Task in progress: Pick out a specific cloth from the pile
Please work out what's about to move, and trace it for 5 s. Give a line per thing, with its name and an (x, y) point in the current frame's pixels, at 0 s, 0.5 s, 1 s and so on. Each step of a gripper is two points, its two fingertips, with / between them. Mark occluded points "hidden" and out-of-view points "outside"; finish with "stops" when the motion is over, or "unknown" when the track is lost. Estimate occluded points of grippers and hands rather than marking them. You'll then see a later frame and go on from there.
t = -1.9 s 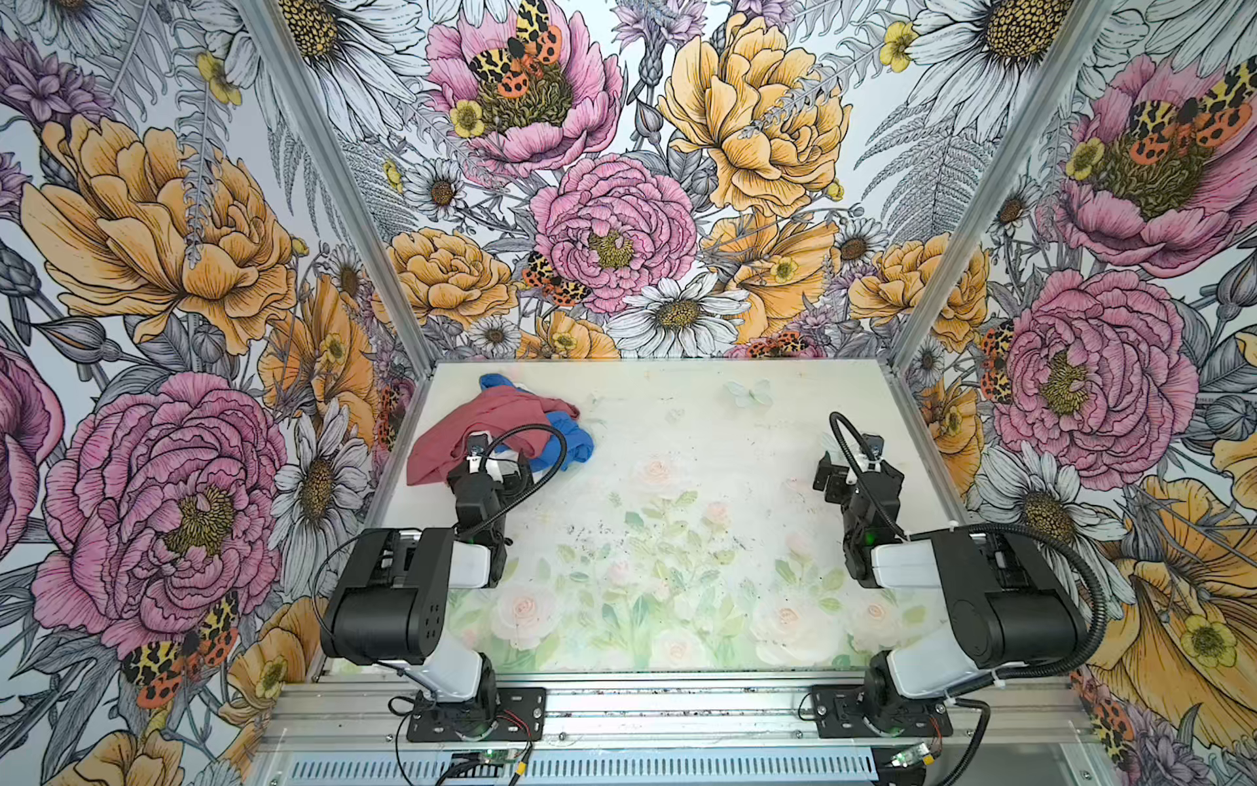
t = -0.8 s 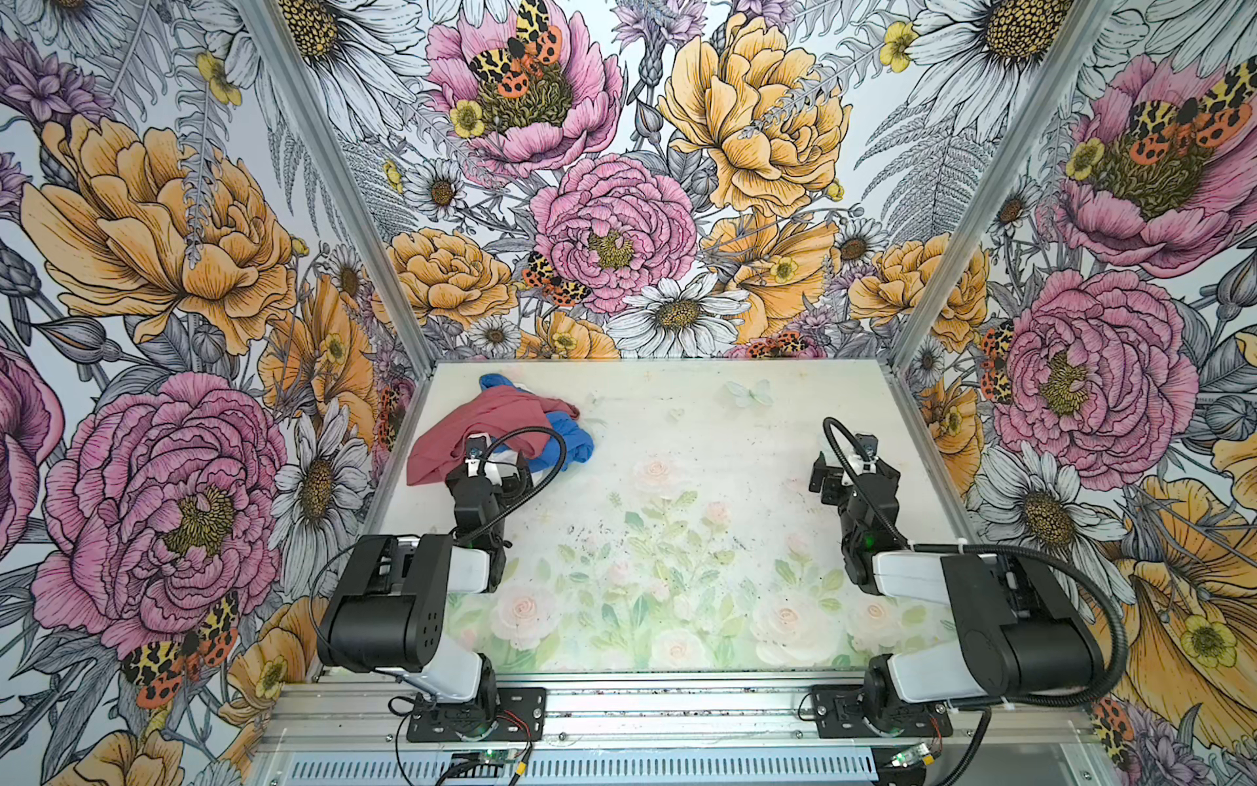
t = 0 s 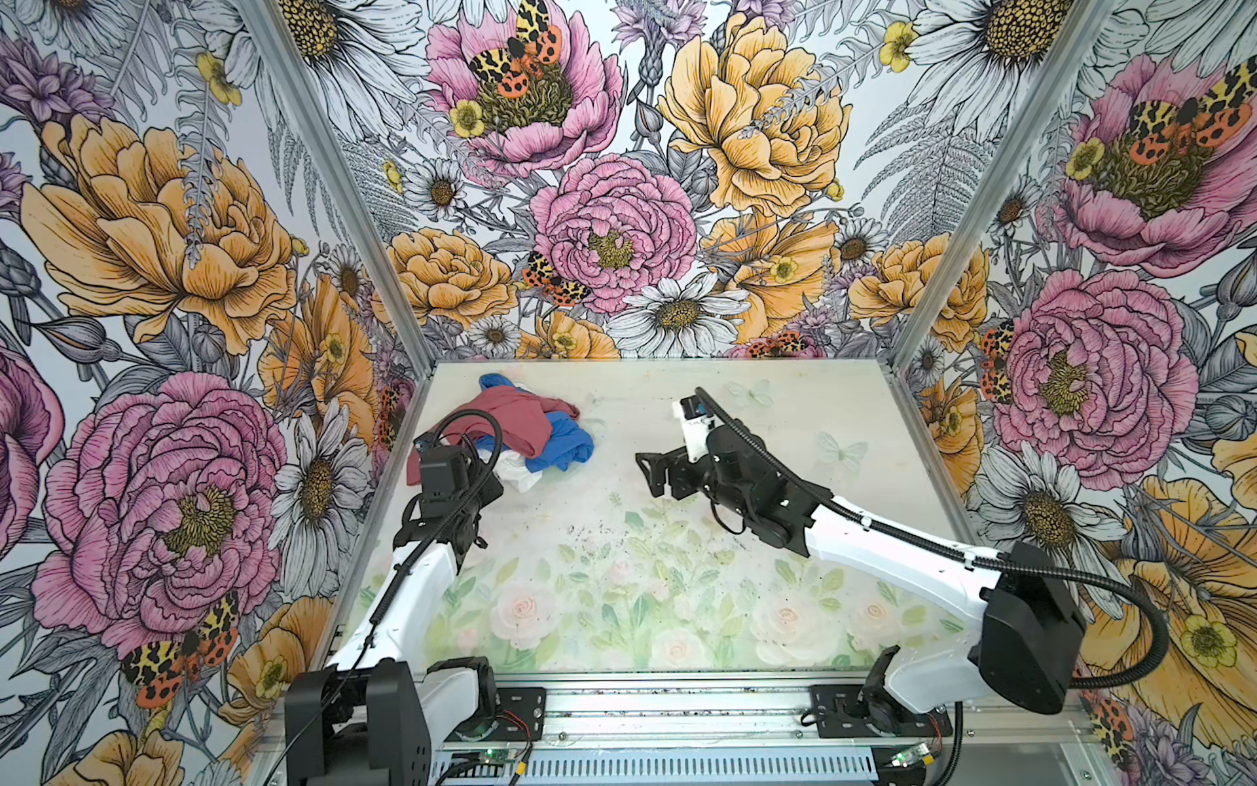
white cloth: (503, 460) (503, 460) (501, 460) (491, 458) (491, 418) (568, 375) (697, 427) (713, 454) (710, 456) (711, 456) (745, 410)
dusty red cloth: (483, 430) (483, 430) (484, 430) (489, 424) (497, 414) (499, 404) stops
robot's left gripper: (467, 482)/(490, 468) (481, 473)/(497, 460) (480, 467)/(492, 457) (475, 437)/(476, 436) (460, 295)/(462, 294) (574, 168)/(576, 168) (798, 278)/(800, 279) (652, 426)/(698, 436) (516, 483)/(566, 470) (521, 487)/(570, 473) (541, 468)/(589, 458)
robot's right gripper: (638, 456)/(683, 440) (591, 493)/(634, 470) (597, 491)/(640, 468) (606, 492)/(650, 469) (623, 478)/(668, 460) (702, 450)/(751, 447) (812, 453)/(865, 467) (764, 485)/(812, 490) (665, 479)/(700, 472) (689, 487)/(694, 486) (739, 359)/(740, 359)

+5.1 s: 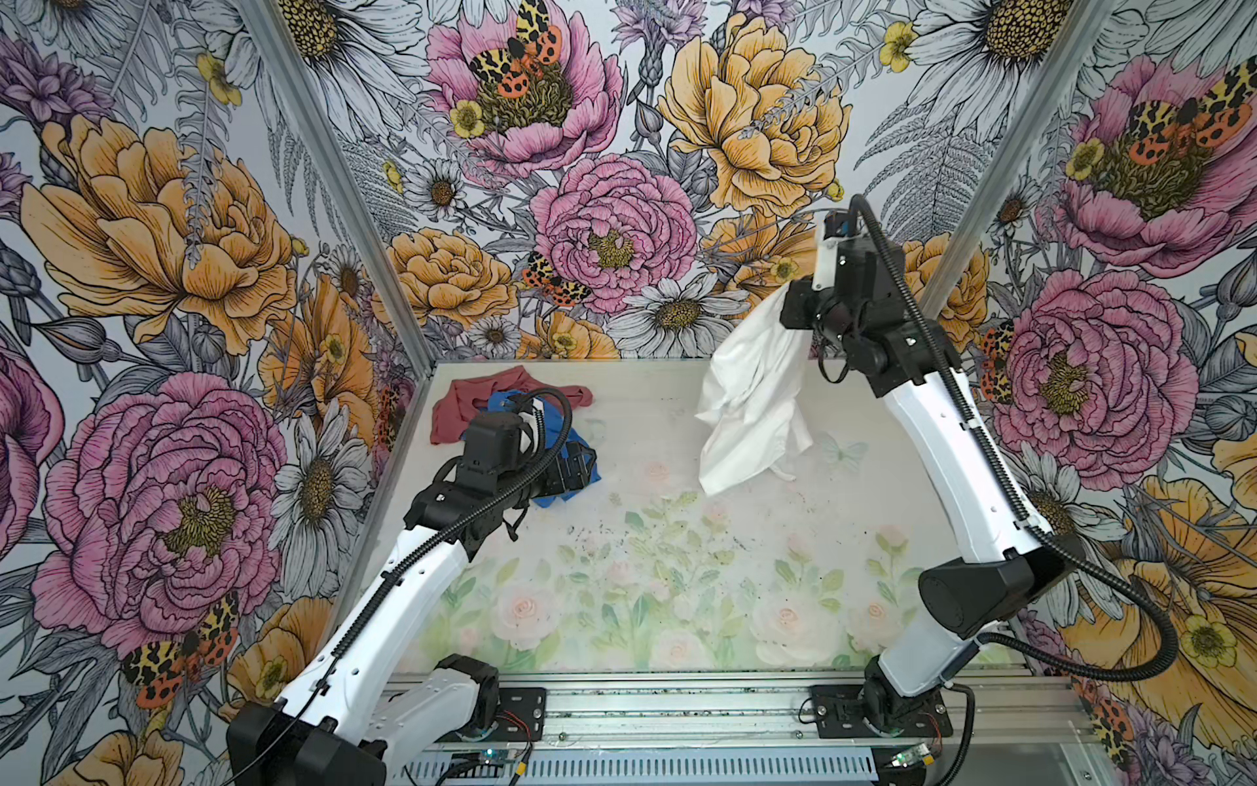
white cloth: (758, 393) (835, 328) (837, 354) (818, 381) (858, 426) (846, 442) (846, 442) (843, 440) (839, 436) stops
robot's left gripper: (547, 464)/(595, 455) (553, 460)/(600, 452) (553, 460)/(601, 452) (554, 467)/(601, 459) (574, 469)/(620, 465) (610, 473)/(656, 479) (626, 473)/(672, 483) (629, 472)/(675, 482) (627, 473)/(672, 482) (622, 476)/(667, 484) (615, 472)/(660, 481)
robot's right gripper: (792, 287)/(794, 287) (880, 183)/(882, 183) (875, 227)/(877, 227) (855, 277)/(857, 277) (919, 354)/(921, 354) (816, 401)/(817, 401) (786, 420)/(814, 425) (848, 407)/(895, 417) (825, 433)/(870, 443) (811, 442)/(853, 445) (829, 440)/(834, 441)

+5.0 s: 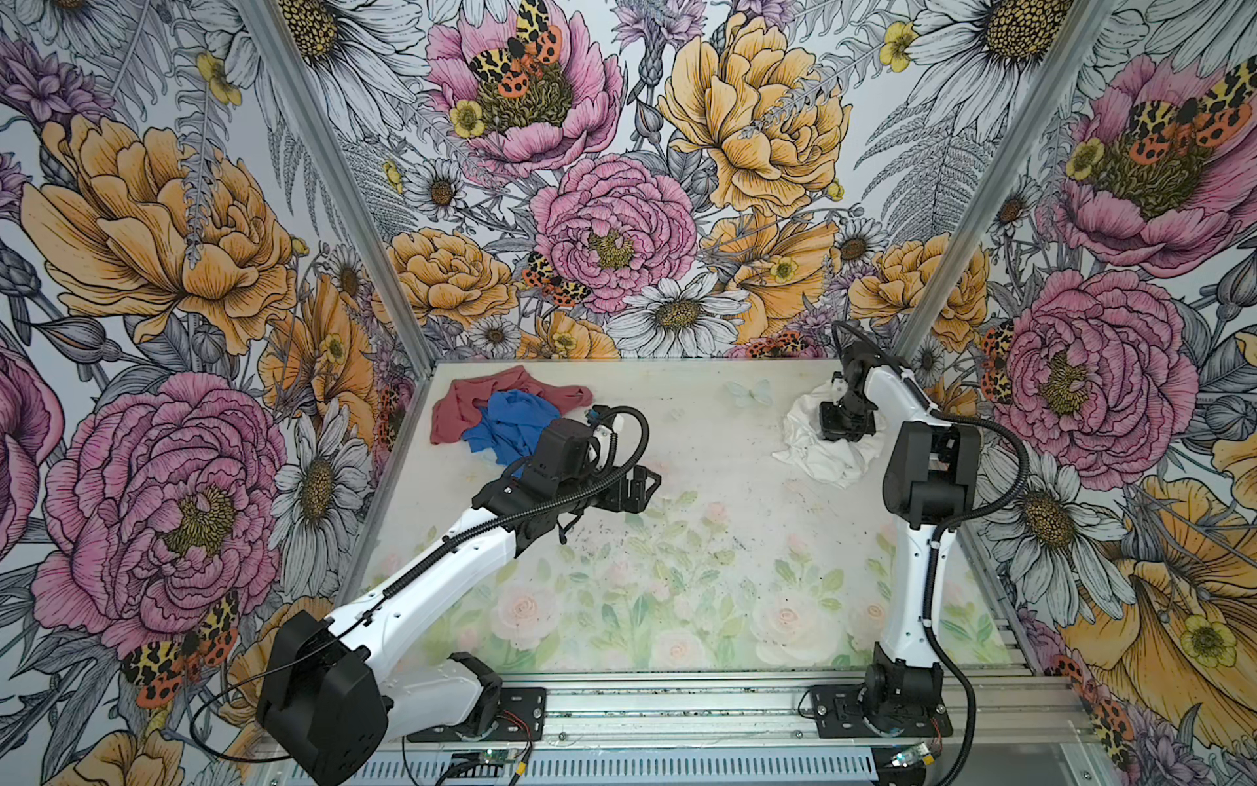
white cloth: (833, 434) (825, 401) (860, 384) (860, 394) (848, 406) (836, 407) (841, 411) (841, 413) (838, 412) stops
robot's right gripper: (829, 440)/(834, 441) (833, 376)/(840, 378) (882, 348)/(891, 349) (874, 366)/(882, 367) (849, 387)/(856, 387) (832, 406)/(838, 408) (823, 407)/(851, 416) (843, 380)/(886, 393) (861, 380)/(893, 404) (838, 381)/(864, 405) (849, 350)/(888, 369)

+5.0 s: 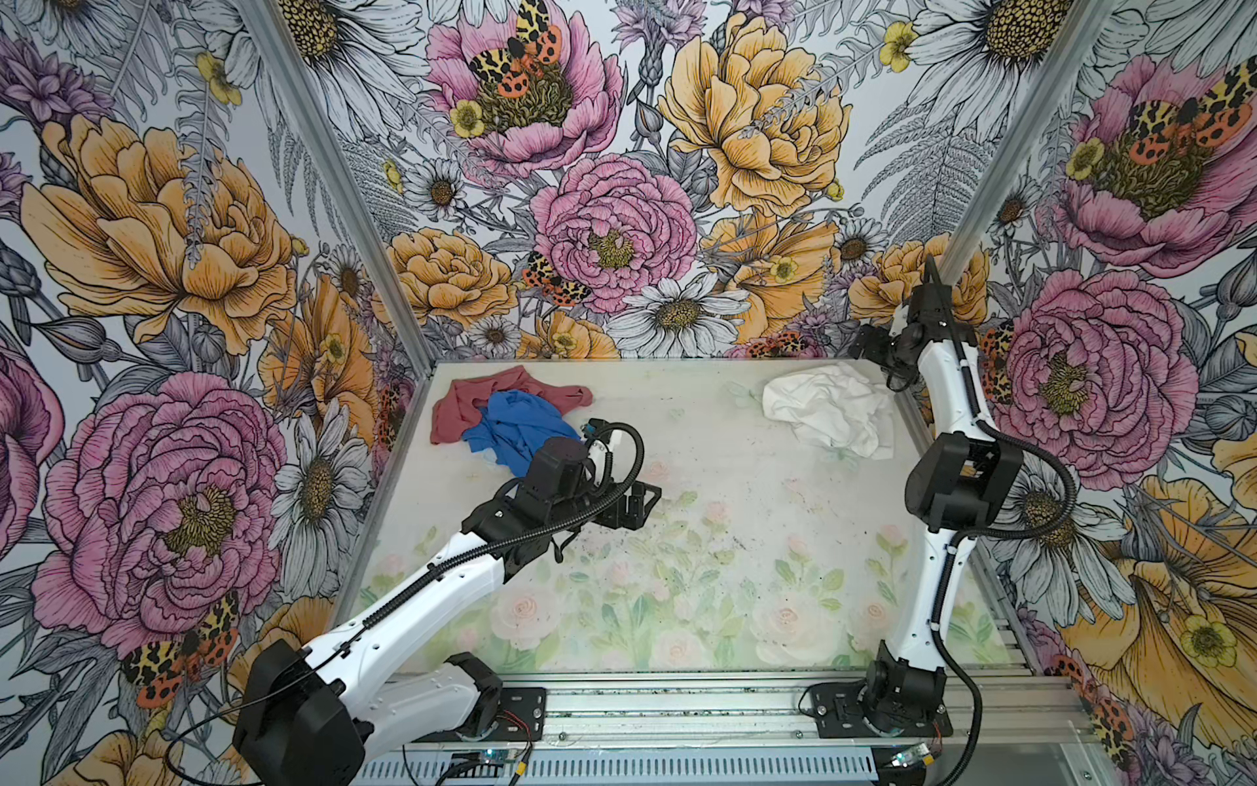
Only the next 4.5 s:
robot's left gripper: (615, 482)/(660, 493) (608, 484)/(653, 495) (598, 492)/(643, 501) (594, 490)/(639, 498) (545, 460)/(594, 463) (448, 498)/(503, 480) (443, 483)/(494, 468) (452, 472)/(502, 458) (457, 460)/(507, 448) (463, 460)/(513, 451)
robot's right gripper: (849, 350)/(888, 369) (758, 365)/(792, 375) (753, 401)/(786, 412) (765, 407)/(800, 417) (777, 356)/(822, 368) (821, 458)/(873, 468) (849, 500)/(903, 514) (841, 473)/(893, 484) (819, 445)/(868, 449) (823, 453)/(873, 460)

